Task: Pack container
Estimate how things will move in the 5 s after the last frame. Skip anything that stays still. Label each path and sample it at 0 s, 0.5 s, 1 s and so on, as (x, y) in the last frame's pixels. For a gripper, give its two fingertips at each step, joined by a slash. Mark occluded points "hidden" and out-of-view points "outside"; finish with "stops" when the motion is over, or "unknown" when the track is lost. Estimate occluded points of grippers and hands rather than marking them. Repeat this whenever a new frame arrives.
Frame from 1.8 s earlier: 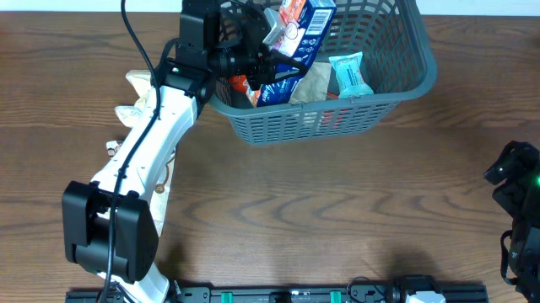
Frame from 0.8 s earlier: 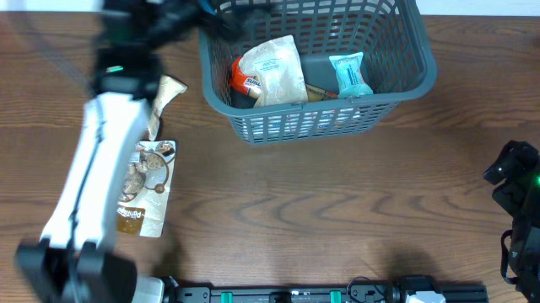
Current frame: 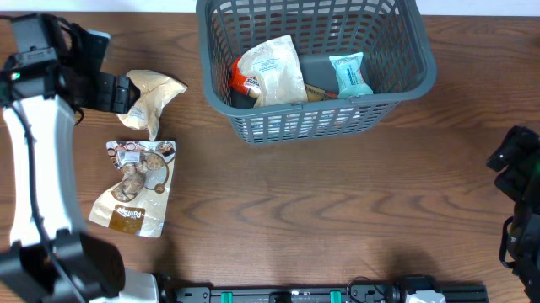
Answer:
crumpled beige bag: (149, 101) (149, 101) (149, 101) (149, 101) (149, 101) (151, 103) (140, 76) (155, 24) (224, 17) (277, 42) (329, 67)
robot's left gripper: (81, 85)/(127, 95) (107, 101)/(143, 113) (104, 91)/(143, 97) (119, 83)/(156, 92) (130, 103)/(164, 111) (147, 109)/(149, 109) (143, 103)/(144, 103) outside (285, 11)/(286, 12) (310, 24)/(329, 61) outside/(225, 11)
robot's right gripper: (529, 135)/outside (528, 134)/outside (527, 135)/outside (525, 135)/outside (522, 139)/outside (522, 139)/outside (523, 137)/outside (524, 134)/outside (521, 134)/outside (516, 137)/outside (515, 137)/outside

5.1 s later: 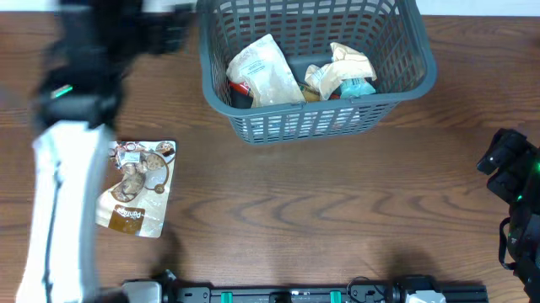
grey plastic basket: (316, 66) (316, 66) (316, 66) (316, 66) (316, 66) (316, 66) (316, 66) (316, 66) (316, 66) (262, 78) (225, 86)
crumpled beige bag: (340, 72) (340, 72) (340, 72) (340, 72) (340, 72) (340, 72) (340, 72) (340, 72) (340, 72) (293, 73) (262, 74)
mushroom pouch with brown label: (137, 189) (137, 189) (137, 189) (137, 185) (137, 175) (171, 126) (214, 67) (288, 53) (338, 78) (295, 87) (265, 92)
white pouch with blue print: (266, 74) (266, 74) (266, 74) (266, 74) (266, 74) (266, 74) (266, 74) (266, 74) (266, 74) (221, 94) (191, 107)
robot's left gripper: outside/(167, 10) (87, 126)/(129, 123) (117, 179)/(156, 181) (115, 174)/(154, 175) (134, 166)/(136, 166) (107, 99)/(109, 100) outside (301, 27)/(306, 34) (287, 29)/(314, 54) (107, 17)/(168, 27) (5, 63)/(93, 63)
robot's right gripper: (515, 137)/outside (516, 133)/outside (515, 132)/outside (509, 127)/outside (512, 129)/outside (515, 123)/outside (516, 121)/outside (513, 125)/outside (510, 124)/outside (521, 134)/outside (530, 210)/outside

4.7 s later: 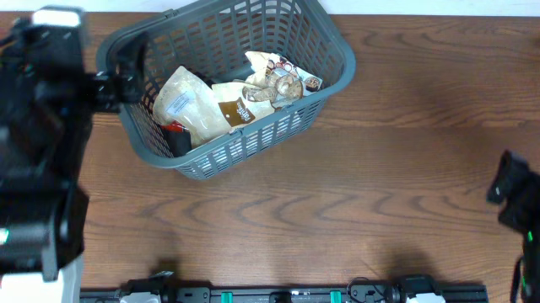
robot's left gripper: (49, 37)/(123, 41) outside/(89, 99) (13, 227)/(99, 218) (45, 294)/(120, 284) outside/(130, 297) stops
robot's right gripper: (524, 157)/outside (538, 230)/outside outside (510, 301)/outside (489, 293)/outside (486, 294)/outside (486, 294)/outside (528, 267)/outside (500, 195)/outside (432, 155)/(479, 160) (410, 156)/(452, 163)

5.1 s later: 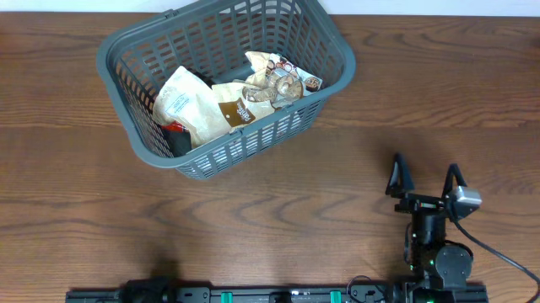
robot's left gripper: outside/(132, 299) outside/(132, 299) outside/(132, 299) (63, 285)/(133, 277) (89, 198)/(151, 199) (119, 172)/(172, 175) (130, 176)/(178, 177) stops
robot's right gripper: (406, 158)/(447, 165) (396, 165)/(435, 172) stops

